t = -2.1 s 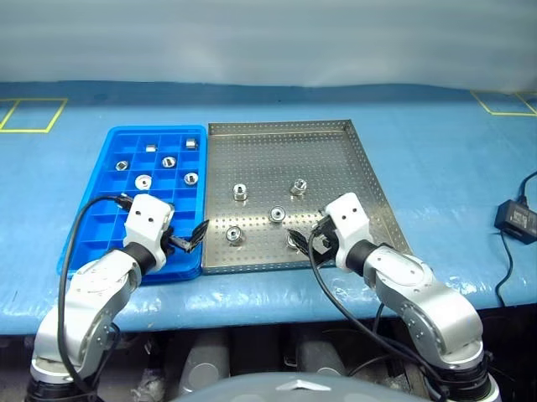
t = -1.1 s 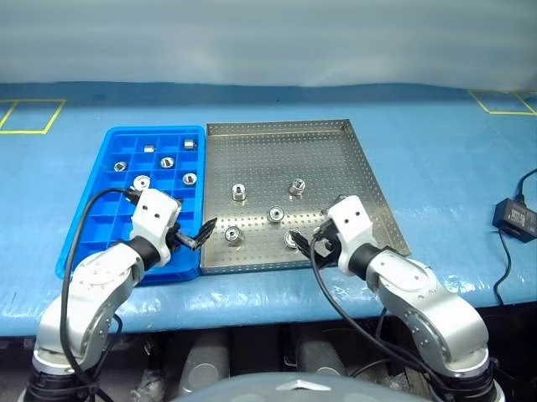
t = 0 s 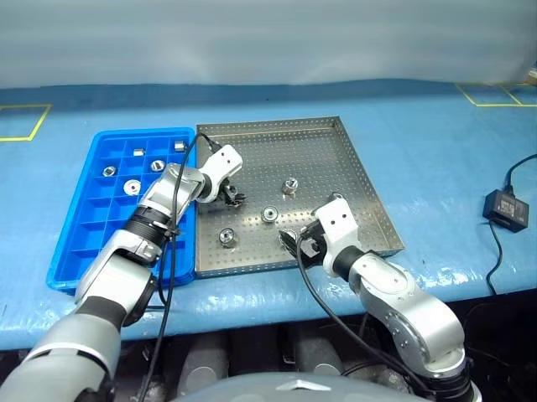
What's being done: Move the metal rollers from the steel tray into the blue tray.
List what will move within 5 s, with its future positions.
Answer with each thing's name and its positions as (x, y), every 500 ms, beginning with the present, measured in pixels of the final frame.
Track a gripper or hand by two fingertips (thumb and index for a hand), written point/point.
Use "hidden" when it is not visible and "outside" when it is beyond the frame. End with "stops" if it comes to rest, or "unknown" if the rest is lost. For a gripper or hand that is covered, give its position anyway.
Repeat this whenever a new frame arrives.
metal roller: (231, 193) (207, 182) (142, 170) hidden hidden (101, 210) (100, 210) hidden hidden (122, 199) hidden
metal roller: (227, 236) (228, 236) (235, 234) (237, 233) (232, 234) (229, 233) (227, 221) (199, 186) (161, 189) (125, 210) hidden
metal roller: (269, 214) (271, 214) (277, 214) (279, 214) (274, 214) (268, 214) (268, 214) (270, 214) (276, 214) stops
metal roller: (289, 186) (291, 185) (298, 187) (300, 187) (293, 186) (288, 185) (288, 185) (290, 185) (298, 186) (305, 188) (300, 187)
metal roller: (335, 200) (336, 200) (343, 202) (345, 202) (339, 201) (333, 199) (333, 199) (335, 199) (342, 202) (350, 204) (345, 202)
left gripper: (230, 186)/(246, 198) (204, 179)/(219, 188) (129, 176)/(146, 178) (117, 185)/(143, 186) (179, 166)/(214, 178) (226, 215)/(242, 235) (224, 213)/(235, 226) (193, 180)/(211, 188) (152, 185)/(172, 188) (119, 204)/(142, 205) (158, 190)/(196, 194)
right gripper: (279, 232)/(312, 213) (272, 227)/(306, 209) (250, 230)/(282, 209) (248, 231)/(279, 210) (256, 232)/(288, 212) (262, 233)/(295, 214) (262, 231)/(295, 212) (258, 229)/(291, 210) (251, 231)/(283, 210) (247, 234)/(277, 212) (260, 235)/(292, 215)

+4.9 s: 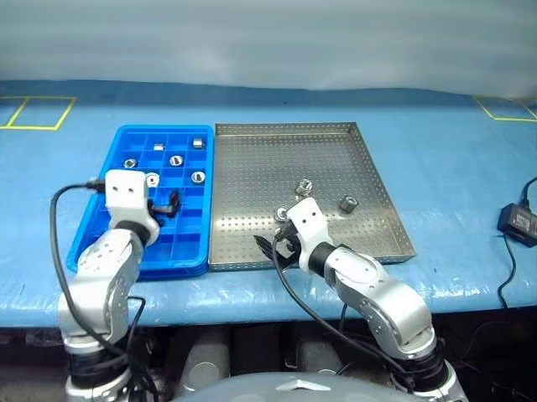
metal roller: hidden (97, 213) (91, 216) (102, 210) (133, 193) (128, 196) (108, 208) (106, 209) (107, 208) (110, 207) (115, 204)
metal roller: hidden (122, 232) (116, 236) (126, 229) (153, 214) (148, 217) (130, 226) (129, 227) (130, 226) (132, 225) (136, 223)
metal roller: (282, 214) (266, 213) (248, 207) (198, 175) hidden hidden (90, 260) (88, 261) (89, 260) (92, 258) (97, 254)
metal roller: (304, 188) (285, 184) (280, 184) (290, 185) (315, 190) (311, 189) (294, 186) (291, 184) (259, 191) (255, 195) (258, 195)
metal roller: hidden (285, 235) (281, 235) (286, 235) hidden hidden (291, 237) (290, 236) (292, 236) (293, 237) (296, 238)
metal roller: (348, 203) (331, 198) (325, 196) (335, 200) (360, 209) (356, 207) (340, 200) (338, 199) (339, 200) (341, 201) (346, 202)
left gripper: (134, 189)/(175, 191) (255, 194)/(279, 204) (245, 200)/(260, 208) (173, 183)/(195, 182) (106, 226)/(131, 225) (133, 201)/(172, 203) (237, 202)/(266, 220) (248, 214)/(275, 233) (249, 216)/(276, 235) (247, 216)/(274, 236) (244, 217)/(271, 237)
right gripper: (253, 235)/(285, 214) (285, 235)/(318, 219) (283, 231)/(317, 216) (255, 228)/(286, 208) (221, 237)/(247, 208) (240, 230)/(267, 205) (278, 194)/(307, 182) (280, 194)/(304, 185) (278, 194)/(302, 186) (268, 193)/(293, 185) (247, 199)/(273, 188)
human hand: outside outside outside (523, 257)/(516, 241) outside outside (494, 273)/(491, 250) (328, 196)/(320, 186) (264, 191)/(253, 185) (309, 188)/(298, 172) (435, 241)/(412, 199)

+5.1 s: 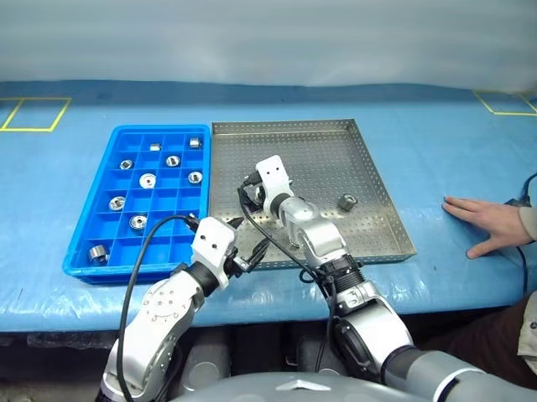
metal roller: (117, 203) (126, 199) (141, 192) (156, 184) (172, 178) hidden (200, 170) (188, 173) (161, 184) (120, 202) (117, 204)
metal roller: (138, 222) (146, 218) (160, 211) (173, 205) (202, 196) (217, 191) (212, 192) (202, 195) (177, 204) (140, 221) (138, 223)
metal roller: (98, 253) hidden hidden hidden (163, 213) (178, 206) (172, 207) (166, 209) hidden (100, 250) (97, 252)
metal roller: (259, 195) (251, 191) (234, 188) (217, 185) (216, 183) (222, 178) (229, 177) (230, 183) (206, 191) (165, 202) (164, 203)
metal roller: (297, 238) hidden hidden hidden hidden (366, 265) hidden (349, 257) (328, 251) (297, 239) (291, 231)
metal roller: (347, 202) (356, 206) (369, 212) (383, 219) (414, 239) (431, 252) (425, 247) (419, 242) hidden (350, 205) (346, 204)
left gripper: (243, 218)/(270, 237) (217, 217)/(248, 230) (179, 214)/(214, 220) (141, 211)/(181, 211) (134, 214)/(175, 212) (142, 208)/(183, 207) (150, 203)/(188, 204) (161, 201)/(198, 204) (192, 197)/(227, 206) (214, 199)/(246, 210) (207, 199)/(239, 210)
right gripper: (241, 201)/(268, 189) (243, 198)/(260, 188) (226, 194)/(243, 184) (209, 190)/(225, 181) (208, 187)/(224, 178) (213, 182)/(230, 174) (219, 183)/(239, 171) (238, 186)/(264, 171) (289, 188)/(318, 180) (294, 236)/(318, 228) (283, 235)/(301, 227)
human hand: (468, 255)/(443, 206) (478, 265)/(454, 214) (492, 280)/(470, 226) (507, 294)/(486, 238) (522, 314)/(505, 255) outside outside (534, 331)/(525, 278) (517, 310)/(499, 259) (491, 285)/(461, 247) (489, 282)/(457, 244)

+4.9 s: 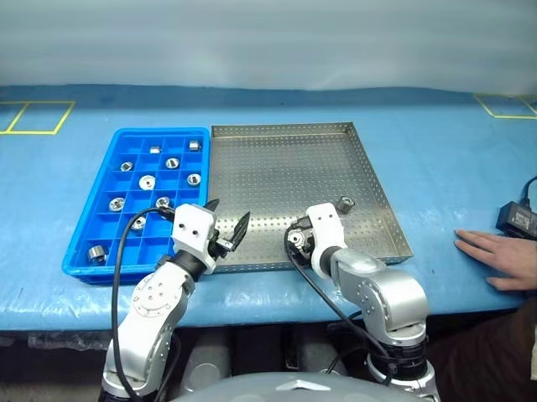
metal roller: (117, 204) (120, 201) (132, 195) (155, 184) (157, 184) (130, 196) (113, 204) (113, 204) (115, 204) (115, 204) (119, 201)
metal roller: (138, 223) hidden (151, 215) (171, 205) (173, 205) (149, 216) (134, 224) (134, 224) (136, 223) (136, 222) (140, 220)
metal roller: (96, 253) (99, 250) hidden (131, 227) (133, 227) (109, 244) (93, 255) (93, 255) (95, 254) (95, 253) (99, 250)
metal roller: (163, 203) (168, 201) (180, 199) (201, 191) (203, 191) (180, 198) (164, 203) (165, 203) (165, 203) (166, 203) (169, 202)
metal roller: (296, 238) (275, 214) (242, 198) (215, 208) (222, 214) hidden hidden hidden hidden hidden hidden
metal roller: (345, 204) (347, 203) (362, 207) (383, 218) (384, 219) (359, 207) (336, 192) (303, 164) (271, 173) stops
left gripper: (219, 199)/(250, 212) (174, 198)/(210, 204) (138, 208)/(178, 208) (139, 218)/(179, 219) (155, 213)/(193, 215) (196, 206)/(229, 214) (220, 202)/(251, 214) (221, 202)/(252, 214) (220, 205)/(251, 215) (219, 207)/(250, 217) (216, 209)/(248, 219)
right gripper: (289, 242)/(307, 234) (267, 217)/(285, 209) (233, 200)/(250, 192) (206, 214)/(224, 203) (223, 219)/(243, 207) (286, 202)/(312, 195) (324, 199)/(352, 193) (322, 204)/(349, 198) (314, 196)/(342, 191) (286, 184)/(314, 178) (249, 174)/(276, 168)
human hand: (487, 281)/(456, 243) (492, 286)/(459, 247) (511, 307)/(478, 261) (528, 330)/(498, 281) (513, 320)/(486, 275) (411, 222)/(397, 201) (341, 174)/(330, 171) (304, 170)/(299, 159) (307, 141)/(304, 135) (419, 217)/(409, 204) (501, 345)/(477, 322)

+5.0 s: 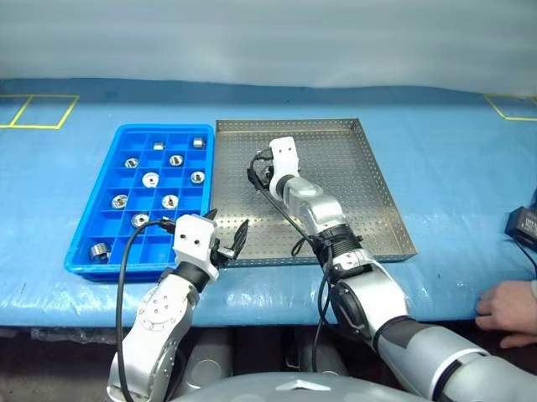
metal roller: (119, 201) (122, 199) (126, 198) (148, 188) (157, 183) (154, 185) (137, 192) hidden (133, 195) stops
metal roller: (140, 220) (143, 219) (146, 218) (165, 208) (174, 204) (170, 205) (155, 212) (153, 213) stops
metal roller: (99, 250) (102, 249) (105, 246) (125, 232) (134, 227) (131, 228) (115, 238) hidden hidden (337, 203) (300, 190)
metal roller: (169, 202) (172, 200) (175, 199) hidden (207, 190) (193, 186) (159, 177) hidden hidden hidden hidden
metal roller: hidden hidden (196, 223) hidden hidden (219, 216) (205, 220) (202, 221) stops
metal roller: (269, 173) (268, 174) (221, 162) (191, 226) (191, 233) (185, 238) (173, 244) hidden hidden hidden hidden
left gripper: (216, 209)/(248, 219) (216, 210)/(248, 220) (175, 202)/(211, 207) (131, 234)/(172, 234) (144, 231)/(185, 231) (162, 225)/(200, 228) (179, 221)/(216, 227) (182, 219)/(218, 225) (186, 216)/(221, 223) (177, 217)/(213, 222) (176, 216)/(212, 221)
right gripper: (249, 174)/(276, 168) (260, 178)/(277, 171) (211, 166)/(229, 157) (182, 230)/(201, 220) (184, 230)/(210, 212) (199, 223)/(226, 200) (212, 229)/(239, 204) (214, 230)/(240, 206) stops
human hand: (501, 345)/(477, 322) (487, 336)/(470, 315) (483, 332)/(467, 319) (495, 357)/(481, 340) (344, 222)/(340, 211) (220, 170)/(217, 160) (161, 189)/(155, 174) outside outside (331, 195)/(330, 189) (315, 204)/(312, 190)

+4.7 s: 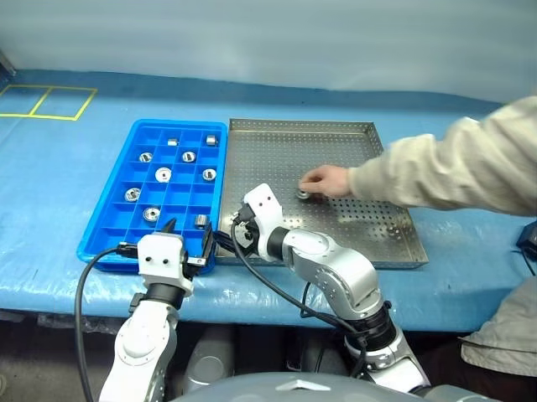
metal roller: (133, 195) (130, 196) (128, 197) (125, 198) (121, 201) (137, 193) (154, 186) (166, 181) (168, 180) (143, 191) (97, 215)
metal roller: (151, 214) (149, 215) (148, 216) (145, 217) (140, 219) (155, 213) (170, 206) (181, 202) (183, 201) (161, 211) (120, 233)
metal roller: (303, 193) (298, 189) (294, 186) hidden (284, 187) (258, 183) (231, 178) (221, 178) (218, 181) (191, 193) (151, 208)
metal roller: hidden hidden (341, 225) hidden hidden hidden (364, 238) (369, 239) (371, 240) (351, 232) (312, 217)
metal roller: (201, 221) (199, 222) (197, 222) (196, 223) (192, 224) (205, 220) (217, 217) (227, 215) (229, 214) (229, 214) hidden
metal roller: hidden hidden hidden hidden (162, 252) (174, 246) (186, 240) (195, 235) (197, 234) (197, 234) hidden
left gripper: (175, 218)/(211, 222) (177, 215)/(213, 220) (181, 213)/(217, 218) (197, 212)/(232, 220) (222, 217)/(253, 229) (195, 221)/(229, 229) (169, 225)/(205, 228) (161, 225)/(199, 226) (168, 219)/(205, 221) (194, 196)/(228, 203) (252, 185)/(277, 200)
right gripper: (211, 233)/(239, 209) (213, 231)/(241, 208) (218, 219)/(246, 197) (241, 186)/(268, 171) (268, 193)/(292, 183) (245, 188)/(265, 179) (221, 184)/(239, 174) (212, 183)/(229, 173) (209, 183)/(231, 170) (238, 176)/(268, 162) (297, 178)/(332, 171)
human hand: (301, 188)/(300, 182) (324, 215)/(320, 196) (383, 248)/(373, 216) (508, 289)/(481, 242) (507, 304)/(475, 242) (519, 313)/(492, 258) (532, 323)/(508, 274) (535, 329)/(520, 285) (535, 331)/(521, 287) (520, 315)/(496, 262) (486, 281)/(447, 218)

